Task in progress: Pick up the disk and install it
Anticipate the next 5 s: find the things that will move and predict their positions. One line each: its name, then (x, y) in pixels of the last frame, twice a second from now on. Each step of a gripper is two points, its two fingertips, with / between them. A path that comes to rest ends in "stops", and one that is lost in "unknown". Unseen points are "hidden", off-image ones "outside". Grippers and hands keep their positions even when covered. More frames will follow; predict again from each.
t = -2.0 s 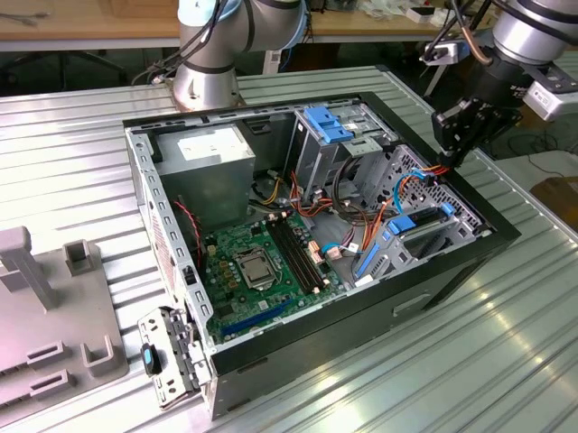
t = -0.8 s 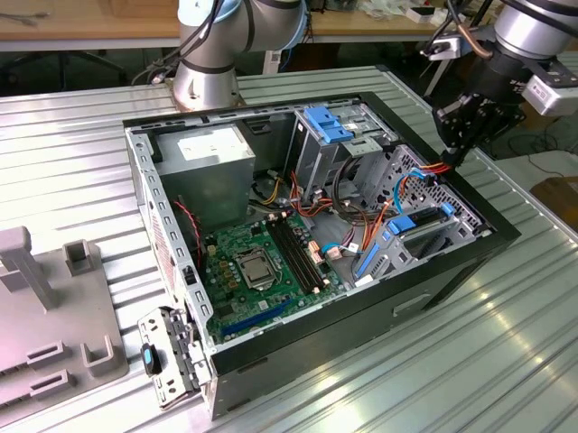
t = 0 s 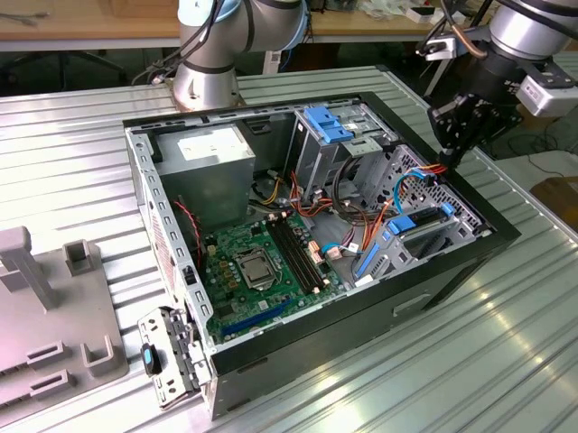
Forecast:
black SATA power connector: (446, 167) (446, 168) (446, 168) (446, 169) (445, 170) (444, 171) (443, 172) (443, 173) (442, 174) stops
gripper: (445, 160)/(450, 159) (446, 160)/(450, 160) (446, 161)/(451, 161) (447, 162)/(451, 162) (447, 162)/(451, 163) (447, 164)/(452, 165) (447, 165)/(452, 166) (447, 166)/(452, 168) (442, 168)/(447, 169) stops

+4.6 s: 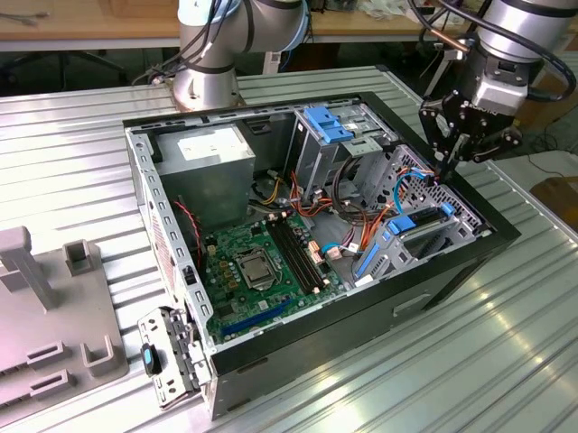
black SATA power connector: (441, 176) (440, 178) (439, 179) (438, 181) (437, 182) (436, 182) (434, 183) (434, 184) (436, 189) (441, 195) (439, 197)
gripper: (442, 170)/(447, 171) (442, 171)/(447, 173) (442, 173)/(447, 175) (441, 175)/(445, 177) (441, 176)/(445, 178) (440, 177)/(444, 179) (439, 177)/(443, 180) (437, 178)/(441, 181) (440, 182)/(444, 184) (446, 188)/(450, 191) (444, 191)/(448, 194)

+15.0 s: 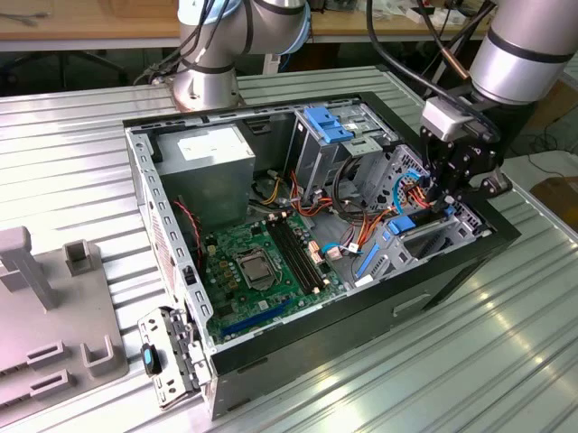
gripper: (436, 197)/(443, 204) (438, 196)/(444, 202) (441, 198)/(441, 198) (442, 197)/(442, 198) (445, 192)/(446, 193) (452, 184)/(452, 184) (453, 179)/(453, 180) (446, 174)/(457, 184) (435, 169)/(446, 179) (429, 166)/(440, 176) (425, 169)/(435, 179)

